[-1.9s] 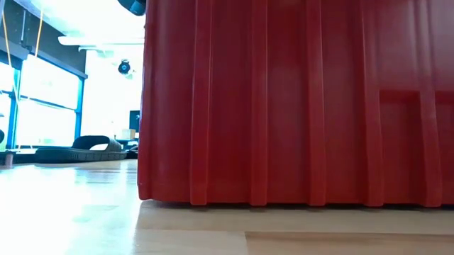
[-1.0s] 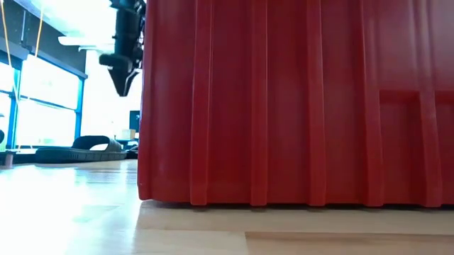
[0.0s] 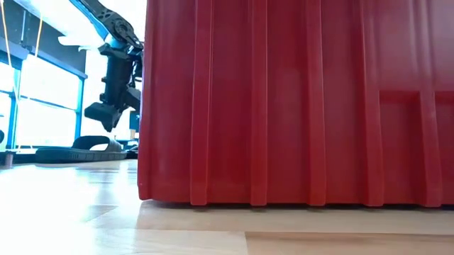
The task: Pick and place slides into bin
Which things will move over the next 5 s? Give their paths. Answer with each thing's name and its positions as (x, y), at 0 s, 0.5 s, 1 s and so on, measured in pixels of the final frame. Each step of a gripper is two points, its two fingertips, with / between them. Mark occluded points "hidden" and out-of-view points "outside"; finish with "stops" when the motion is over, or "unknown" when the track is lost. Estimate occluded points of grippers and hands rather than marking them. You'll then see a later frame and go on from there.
black slide sandal: (81, 151) (81, 151) (81, 151) (81, 151) (88, 149) (130, 105) hidden hidden hidden hidden hidden
black robot gripper: (109, 132)/(115, 127) (106, 136)/(114, 130) (95, 146)/(106, 142) (96, 149)/(102, 147) (105, 149)/(110, 147) (140, 101)/(145, 99) outside outside outside outside outside

